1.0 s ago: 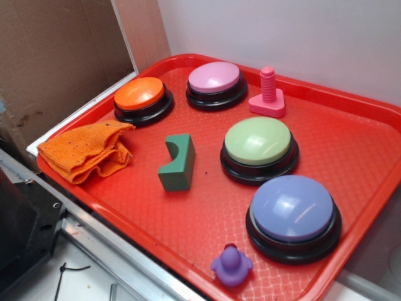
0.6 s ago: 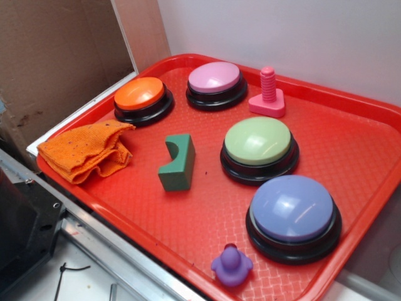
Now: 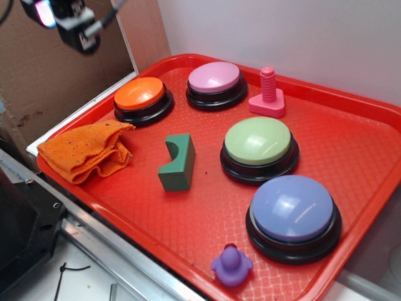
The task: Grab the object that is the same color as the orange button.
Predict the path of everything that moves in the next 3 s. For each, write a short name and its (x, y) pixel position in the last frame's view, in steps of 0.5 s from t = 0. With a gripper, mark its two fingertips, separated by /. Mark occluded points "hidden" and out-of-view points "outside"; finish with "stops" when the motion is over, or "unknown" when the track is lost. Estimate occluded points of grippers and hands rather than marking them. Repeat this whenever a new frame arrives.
robot's right gripper: (58, 29)/(91, 50) (83, 101)/(106, 127) (97, 124)/(122, 147) (104, 126)/(128, 152) (112, 134)/(129, 155) (112, 133)/(120, 142) (102, 111)/(109, 117)

